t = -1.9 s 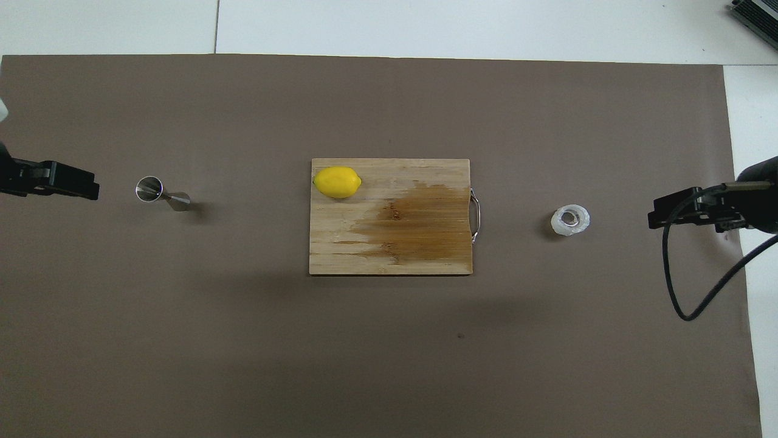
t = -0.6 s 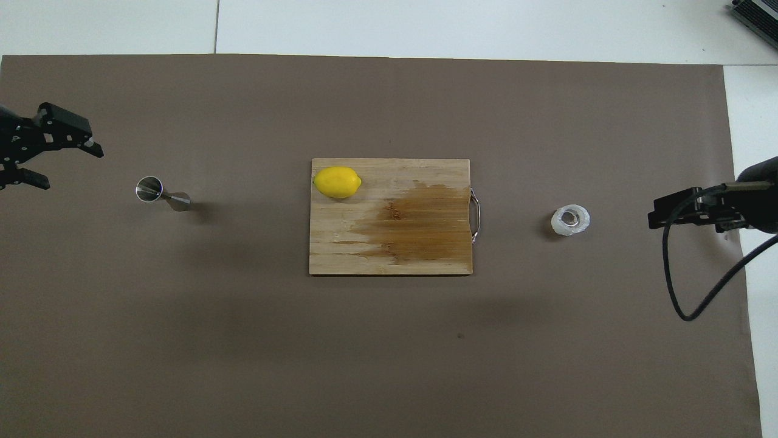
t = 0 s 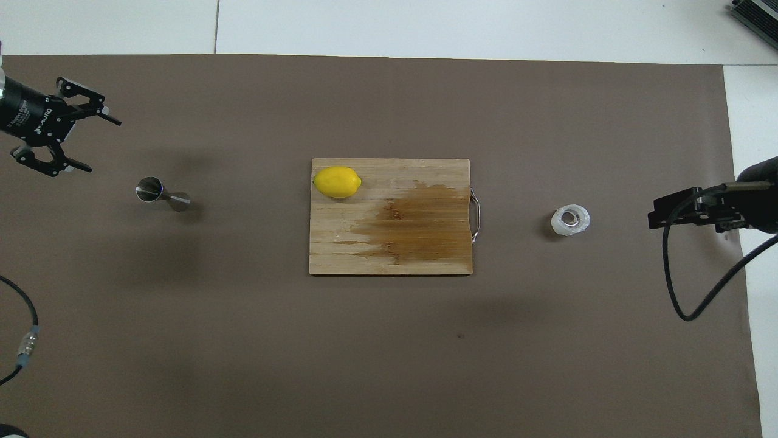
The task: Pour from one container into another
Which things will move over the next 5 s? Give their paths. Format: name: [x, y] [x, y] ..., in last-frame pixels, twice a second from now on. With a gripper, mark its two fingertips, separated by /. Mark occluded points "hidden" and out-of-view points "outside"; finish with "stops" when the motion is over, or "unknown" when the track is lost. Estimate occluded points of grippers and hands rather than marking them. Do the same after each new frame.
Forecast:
steel jigger: [163, 195] [163, 195] [163, 195] [163, 195] [163, 195] [163, 195] [163, 194] [160, 188] [167, 176] [209, 160] [282, 148]
robot's left gripper: [114, 123]/[88, 166] [108, 118]/[93, 163] [108, 139]/[101, 182] [132, 161]/[132, 202] [154, 165]/[159, 206] [164, 169]/[170, 211] [167, 170]/[173, 207] [172, 182]/[173, 191] [171, 171]/[174, 181] [223, 156]/[224, 166] [295, 144]/[296, 155]

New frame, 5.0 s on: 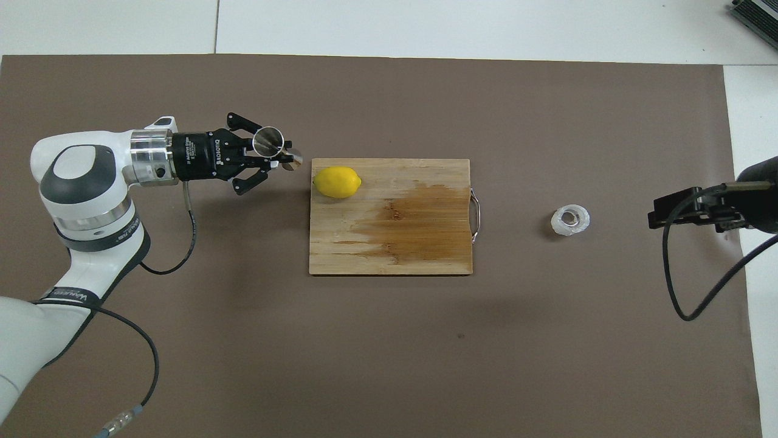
steel jigger: [276, 148] [343, 148] [383, 155] [409, 194] [409, 210] stops
robot's left gripper: [288, 144]/[289, 155] [352, 143]/[354, 154] [388, 143]/[390, 154] [418, 192]/[420, 202] [413, 205]/[415, 214] [409, 197]/[414, 224] [392, 189]/[394, 233] [368, 193]/[352, 235] [330, 196]/[298, 228] [269, 194]/[222, 207] [158, 187]/[104, 188]
robot's right gripper: [717, 224]/[654, 221] [717, 224]/[654, 221] [717, 224]/[654, 221] [717, 224]/[654, 221] [717, 224]/[654, 221] [717, 224]/[654, 221] [717, 224]/[654, 221] [717, 224]/[654, 221] [716, 227]/[653, 224] [717, 232]/[656, 241] [710, 208]/[669, 242]

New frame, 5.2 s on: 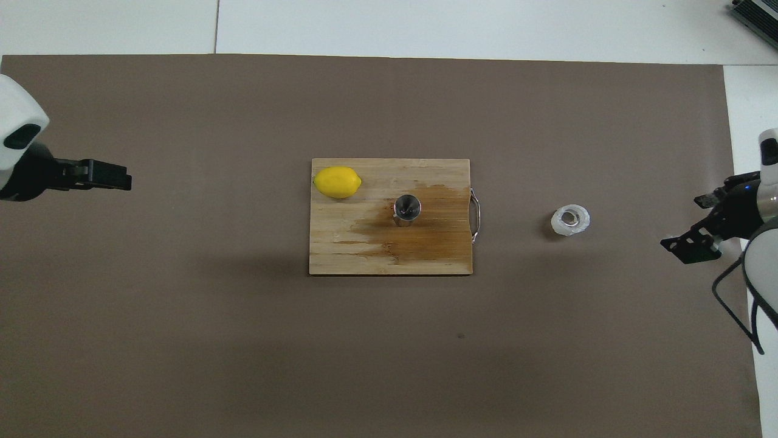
small clear glass cup: [570, 220] [570, 220] [570, 220] [570, 220] [570, 220] [570, 220] [570, 220] [570, 220] [574, 215] [549, 187] [496, 181]
robot's left gripper: [123, 182]/[65, 183] [82, 170]/[14, 169] [87, 189]/[20, 187] stops
robot's right gripper: [698, 203]/[667, 243] [676, 202]/[666, 246] [675, 201]/[666, 244] [652, 193]/[646, 236] [611, 198]/[610, 241] [584, 199]/[585, 240] [563, 199]/[564, 240] [555, 207]/[557, 248] [556, 208]/[556, 229] [542, 179]/[540, 199] [473, 178]/[471, 190]

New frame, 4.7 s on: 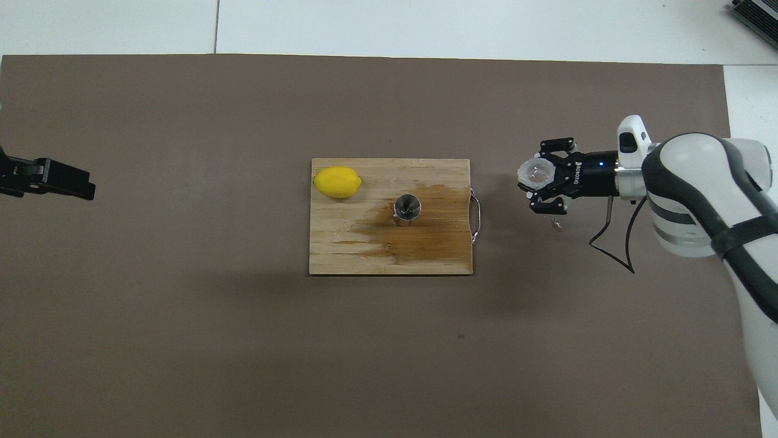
small clear glass cup: [536, 174] [476, 185] [442, 194] [429, 200] [429, 205] [428, 208] [429, 206] [429, 206] [427, 206] [423, 207] [421, 208]
robot's right gripper: [517, 170]/[515, 187] [459, 185]/[457, 197] [433, 187]/[431, 201] [425, 195]/[424, 209] [423, 196]/[424, 210] [427, 200]/[428, 213] [427, 197]/[428, 211] [428, 197]/[428, 210] [426, 197]/[427, 211] [422, 198]/[423, 212] [420, 199]/[421, 213]

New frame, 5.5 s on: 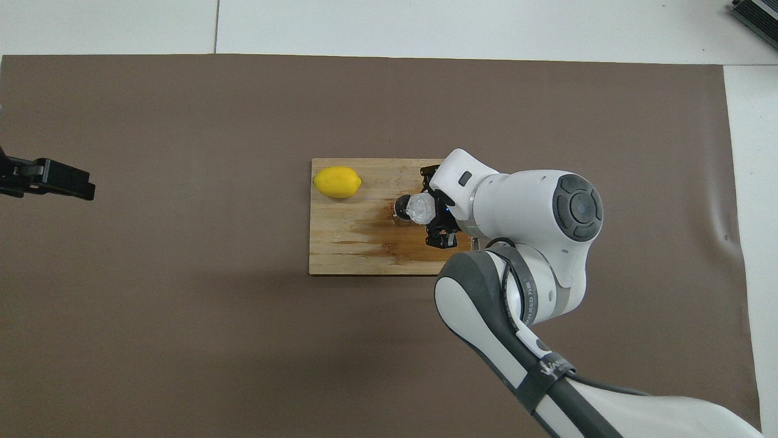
small clear glass cup: [421, 208] [421, 208] [422, 207] [432, 197] [462, 184] [500, 178] [558, 206] [557, 227] stops
robot's right gripper: [419, 199]/[421, 213] [419, 199]/[421, 213] [420, 199]/[421, 212] [430, 189]/[429, 203] [449, 174]/[446, 188] [484, 174]/[482, 187] [533, 202]/[532, 215] [532, 220]/[532, 232] [541, 206]/[538, 234] [560, 198]/[559, 241] [611, 200]/[603, 244]

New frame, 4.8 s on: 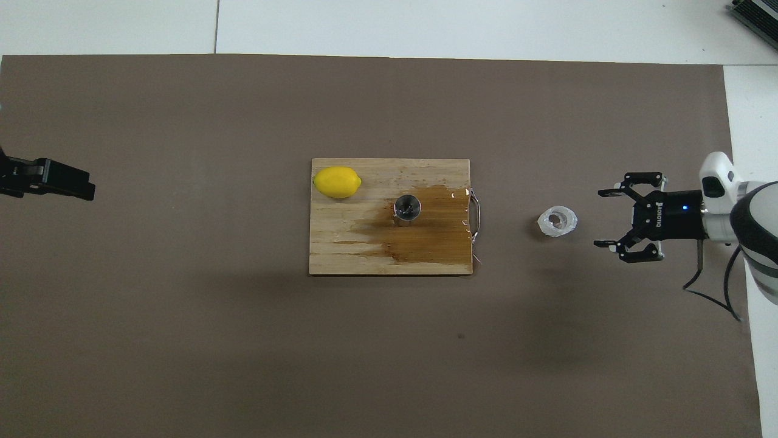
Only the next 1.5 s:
robot's right gripper: [600, 195]/[596, 241] [611, 204]/[592, 242] [635, 228]/[588, 244] [671, 232]/[610, 228]

